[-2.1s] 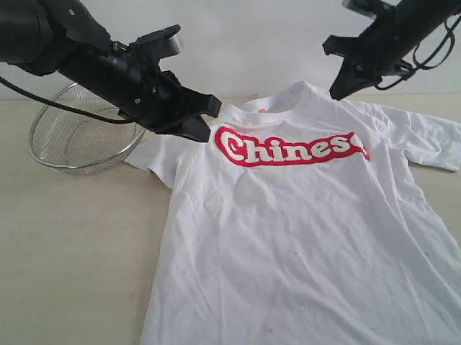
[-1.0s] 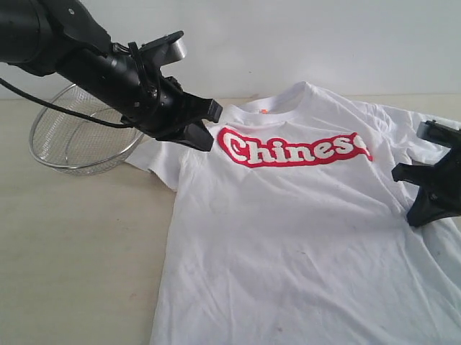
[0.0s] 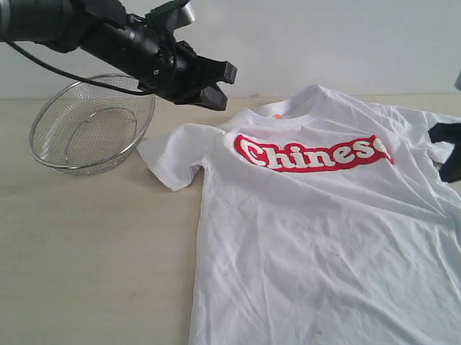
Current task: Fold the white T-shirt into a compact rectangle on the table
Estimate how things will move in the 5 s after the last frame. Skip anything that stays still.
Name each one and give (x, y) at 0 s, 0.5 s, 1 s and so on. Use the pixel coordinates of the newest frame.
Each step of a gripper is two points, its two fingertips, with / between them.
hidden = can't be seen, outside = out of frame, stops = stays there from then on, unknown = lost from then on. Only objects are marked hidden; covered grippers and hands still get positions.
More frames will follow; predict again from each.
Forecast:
white T-shirt: (322, 226) (322, 226) (322, 226) (322, 226) (319, 226) (314, 226) (314, 226) (314, 226) (314, 226) (313, 227) (308, 229)
wire mesh basket: (91, 125) (91, 125) (91, 125) (89, 126) (81, 125) (70, 123) stops
robot's left gripper: (224, 104)/(226, 104) (216, 113)/(218, 113) (213, 141)/(215, 142) (212, 149)/(213, 149) (190, 131)/(191, 131) (199, 103)/(200, 103) (263, 126)/(265, 126) (225, 246)/(227, 246) (225, 284)/(227, 285) (214, 302)/(217, 303) (200, 322)/(203, 323)
robot's right gripper: (438, 177)/(438, 177) (347, 175)/(347, 175) (332, 178)/(332, 178) (332, 178)/(332, 178) (332, 178)/(332, 178) (348, 226)/(349, 226) (367, 222)/(368, 222) (366, 216)/(366, 216) (370, 243)/(370, 243) (382, 255)/(382, 255) (382, 250)/(382, 250)

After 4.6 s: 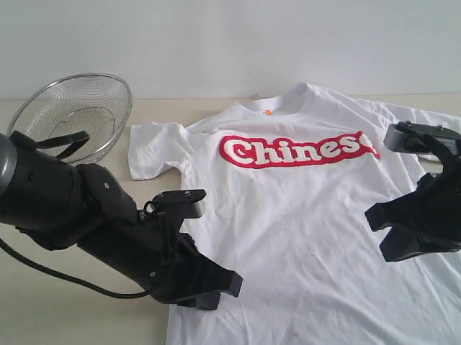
white T-shirt: (313, 227) (307, 230) (303, 231) stops
robot's left gripper: (209, 311)/(212, 311) (198, 322)/(200, 323) (197, 321)/(200, 322) (211, 217)/(213, 218) (210, 191)/(212, 191) (214, 198)/(216, 198) stops
robot's right gripper: (382, 254)/(382, 254) (382, 247)/(382, 247) (382, 231)/(382, 231) (430, 106)/(430, 106) (429, 90)/(455, 109) (439, 102)/outside (444, 120)/outside (445, 130)/(456, 138) (449, 127)/(450, 127) (444, 107)/(444, 107) (374, 106)/(374, 106)

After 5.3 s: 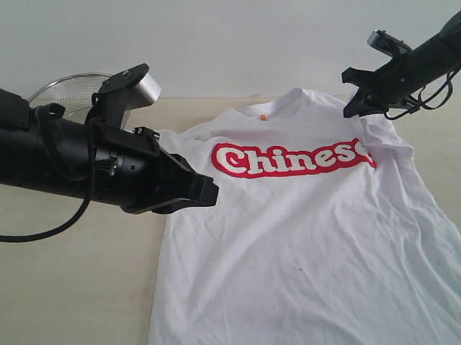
robot's right gripper: (345, 114)/(345, 114) (320, 131)/(320, 131) (308, 125)/(333, 135) (343, 97)/(350, 99) (381, 170)/(381, 170) (385, 130)/(385, 130) (383, 148)/(383, 148) (381, 111)/(381, 111) (372, 125)/(372, 125) (367, 116)/(368, 116) (368, 91)/(368, 91)

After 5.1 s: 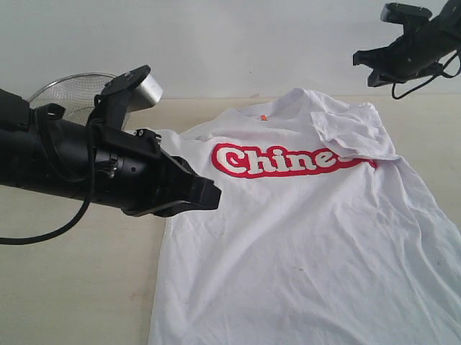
robot's left gripper: (216, 199)/(218, 199) (217, 201)/(219, 201) (213, 179)/(216, 179) (164, 173)/(166, 172) (120, 177)/(123, 176) (67, 203)/(70, 201) (100, 210)/(127, 184) (118, 192)/(138, 170) (124, 194)/(143, 171) (131, 186)/(132, 184) (147, 171)/(149, 169)
robot's right gripper: (369, 84)/(369, 84) (364, 113)/(364, 113) (367, 63)/(367, 63) (354, 37)/(354, 37) (250, 106)/(250, 106) (204, 115)/(207, 113) (199, 122)/(214, 113) (199, 128)/(214, 119) (199, 128)/(214, 120) (200, 130)/(214, 121) (201, 137)/(213, 128)

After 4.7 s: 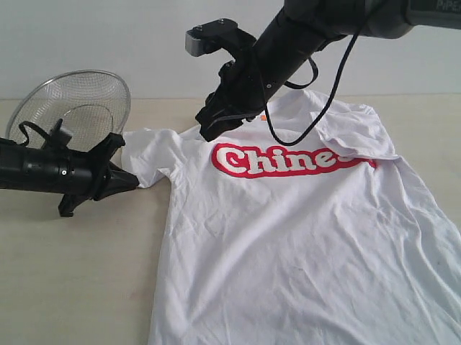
wire mesh basket: (68, 120) (69, 124) (67, 125) (66, 124) (63, 122) (59, 124) stops
robot's left gripper: (134, 184)/(136, 182) (143, 146)/(144, 145) (156, 186)/(163, 178) (155, 197)/(172, 171) (162, 182)/(176, 158) (168, 174)/(179, 156) (172, 166)/(174, 164) (192, 165)/(194, 164) (198, 153)/(200, 152) (185, 166)/(220, 154) (146, 153)/(182, 143)
robot's right gripper: (201, 135)/(214, 127) (208, 147)/(218, 136) (209, 156)/(220, 145) (209, 157)/(220, 147) (209, 157)/(220, 147) (208, 156)/(219, 146) (207, 156)/(219, 146) (207, 157)/(219, 148) (208, 159)/(219, 149) (208, 164)/(219, 155) (204, 166)/(220, 147)

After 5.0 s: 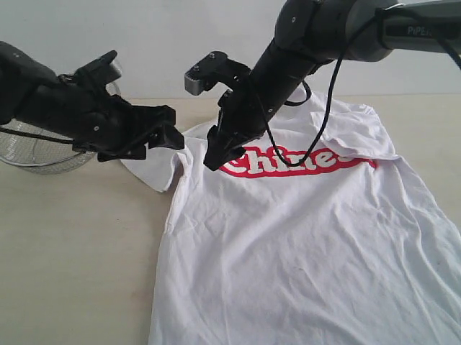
robot's left gripper: (146, 153)/(182, 143) (74, 192)/(115, 181) (41, 210)/(86, 197) (42, 210)/(86, 198) (42, 210)/(86, 198) (50, 207)/(85, 194) (48, 193)/(80, 182) (52, 196)/(84, 184) stops
robot's right gripper: (204, 166)/(220, 147) (190, 177)/(194, 148) (164, 179)/(160, 147) (163, 194)/(156, 163) (170, 195)/(162, 165) (148, 162)/(153, 130) (131, 197)/(142, 168) (142, 187)/(159, 164) (138, 200)/(156, 178) (137, 195)/(156, 175) (146, 188)/(167, 172)

